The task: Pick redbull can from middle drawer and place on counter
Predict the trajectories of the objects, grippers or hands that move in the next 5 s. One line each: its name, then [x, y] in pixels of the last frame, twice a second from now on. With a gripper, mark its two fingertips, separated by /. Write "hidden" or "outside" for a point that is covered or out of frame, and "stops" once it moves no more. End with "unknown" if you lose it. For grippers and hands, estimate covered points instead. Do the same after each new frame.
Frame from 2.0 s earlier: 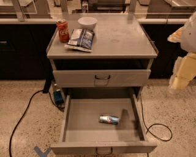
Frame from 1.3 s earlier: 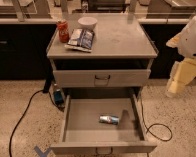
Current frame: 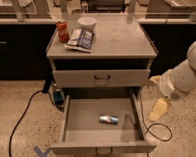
robot gripper: [151, 120]/[150, 79] [147, 124]/[147, 84] [143, 126]/[144, 87] [137, 127]/[140, 88] [132, 127]/[136, 91] [128, 128]/[133, 95] [128, 128]/[133, 97] [126, 127]/[131, 96] [124, 127]/[129, 98] [123, 129]/[128, 101] [121, 130]/[126, 104]

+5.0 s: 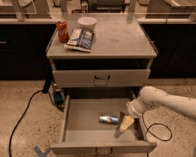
Red Bull can: [109, 120] [109, 120] [109, 120] [109, 120] [109, 120] [108, 119] [105, 121] [103, 120] [102, 119] [101, 113] [100, 102]
robot gripper: [121, 130]/[126, 104] [115, 132]/[119, 106] [112, 133]/[116, 107] [109, 133]/[113, 108] [106, 134]/[111, 110] [105, 134]/[111, 112] [104, 130]/[109, 115] [105, 126]/[107, 117] [105, 124]/[107, 115] [104, 119]/[106, 110] [103, 108]/[105, 100]

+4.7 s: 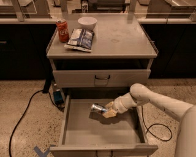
Red Bull can: [101, 110] [99, 99] [99, 91] [98, 86] [100, 75] [102, 62] [103, 53] [105, 46] [108, 42] [112, 39] [116, 36]
robot gripper: [104, 116]/[105, 107] [103, 105]/[104, 96] [103, 98]/[104, 89] [103, 93]/[104, 83] [104, 83]/[105, 72] [107, 70]/[108, 59] [108, 61]/[109, 50] [109, 55]/[110, 43] [112, 51]/[113, 40] [115, 48]/[117, 38] [119, 45]/[120, 36]

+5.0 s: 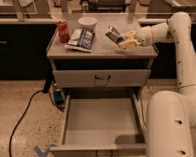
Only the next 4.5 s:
Red Bull can: [116, 36] [117, 38] [118, 39] [117, 39] [117, 39] [117, 40] [117, 40] [117, 41] [117, 43] [116, 45]
robot gripper: [119, 45]/[120, 36] [119, 46]/[121, 38] [120, 47]/[122, 39] [119, 47]/[121, 39] [119, 47]/[121, 39] [119, 47]/[121, 39] [119, 47]/[121, 39] [120, 48]/[122, 38] [121, 52]/[124, 36] [122, 56]/[126, 34]

